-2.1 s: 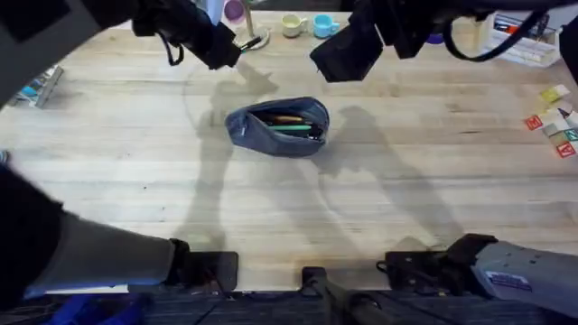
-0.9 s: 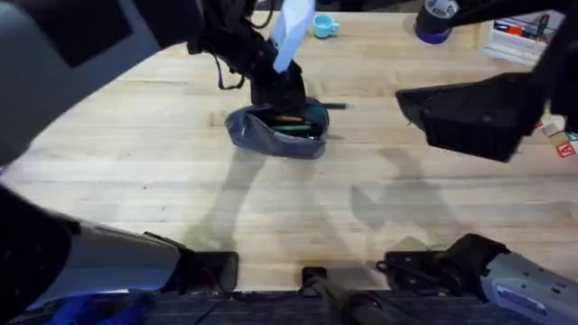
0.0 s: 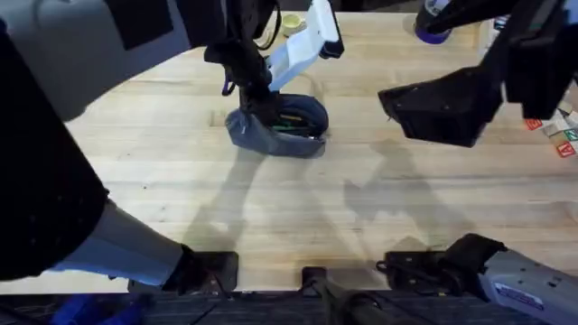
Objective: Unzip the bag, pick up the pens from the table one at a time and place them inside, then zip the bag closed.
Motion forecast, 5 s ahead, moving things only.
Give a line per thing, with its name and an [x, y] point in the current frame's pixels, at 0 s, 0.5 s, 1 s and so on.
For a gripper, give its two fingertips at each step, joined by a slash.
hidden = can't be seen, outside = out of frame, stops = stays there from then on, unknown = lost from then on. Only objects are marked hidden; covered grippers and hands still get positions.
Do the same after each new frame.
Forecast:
robot's left gripper: [279, 118]/[279, 119] [276, 101]/[281, 136] [269, 81]/[276, 123] [226, 66]/[241, 113] [176, 79]/[200, 121] [175, 86]/[200, 126] [189, 99]/[209, 138] [210, 117]/[221, 152] [208, 121]/[218, 156] stops
robot's right gripper: [379, 87]/[425, 23] [376, 86]/[422, 23] [376, 84]/[422, 21] [373, 72]/[422, 7] [372, 66]/outside [349, 73]/[391, 16] [343, 64]/[387, 7] [332, 75]/[372, 25] [291, 85]/[331, 67] [250, 93]/[305, 82] [223, 108]/[283, 103]

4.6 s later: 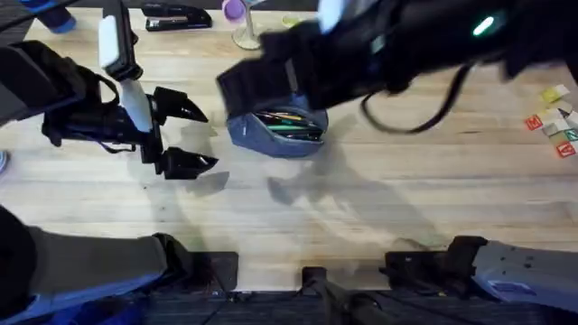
robot's right gripper: [238, 98]/[296, 87] [219, 109]/[279, 106] [213, 117]/[271, 113] [204, 118]/[260, 116] [192, 118]/[246, 116] [205, 118]/[253, 120] [211, 116]/[256, 120] [228, 114]/[254, 116] [242, 115]/[246, 115] [244, 115]/[244, 115] [243, 100]/[243, 100]

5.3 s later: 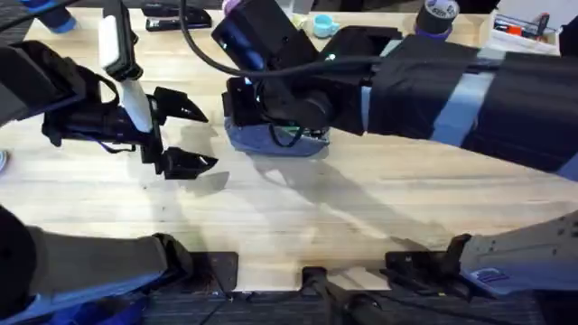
robot's left gripper: [208, 121]/[218, 157] [209, 109]/[220, 146] [225, 96]/[235, 135] [242, 107]/[249, 139] [245, 110]/[249, 126] [248, 117]/[248, 117] [249, 119]/[249, 119] [248, 119]/[248, 119] [248, 119]/[248, 119] [246, 110]/[250, 128] [238, 123]/[245, 154]
robot's right gripper: [241, 105]/[241, 105] [237, 111]/[237, 111] [236, 112]/[236, 111] [236, 111]/[236, 111] [236, 111]/[236, 111] [248, 104]/[248, 104] [293, 84]/[293, 84] [322, 72]/[322, 72] [316, 48]/[324, 49] [269, 87]/[316, 75] [267, 90]/[314, 78]

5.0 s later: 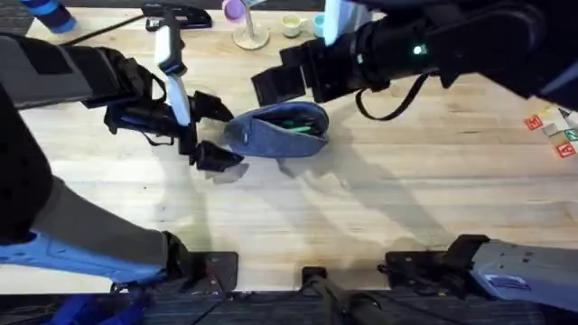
robot's left gripper: [238, 123]/[245, 154] [221, 128]/[226, 158] [211, 126]/[215, 157] [202, 115]/[207, 151] [202, 114]/[207, 150] [202, 114]/[207, 150] [202, 114]/[207, 150] [202, 113]/[207, 150] [202, 112]/[208, 149] [224, 103]/[228, 141] [242, 111]/[243, 143]
robot's right gripper: [267, 90]/[314, 78] [252, 120]/[304, 115] [249, 134]/[302, 126] [227, 134]/[279, 128] [214, 137]/[262, 132] [221, 135]/[262, 131] [239, 130]/[253, 129] [243, 129]/[244, 129] [243, 124]/[243, 124] [246, 110]/[246, 110] [245, 109]/[245, 109]

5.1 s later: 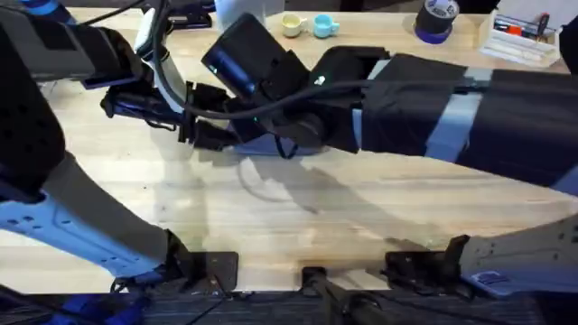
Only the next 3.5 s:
robot's left gripper: [245, 116]/[246, 135] [248, 121]/[248, 121] [250, 120]/[250, 120] [253, 116]/[253, 116] [253, 116]/[253, 116] [249, 119]/[249, 119] [248, 99]/[251, 134] [232, 88]/[237, 127]
robot's right gripper: [246, 109]/[246, 109] [270, 104]/[270, 104] [321, 88]/[321, 88] [348, 81]/[348, 81] [348, 86]/[348, 86] [347, 61]/[391, 57] [349, 58]/[395, 52] [350, 58]/[396, 51]

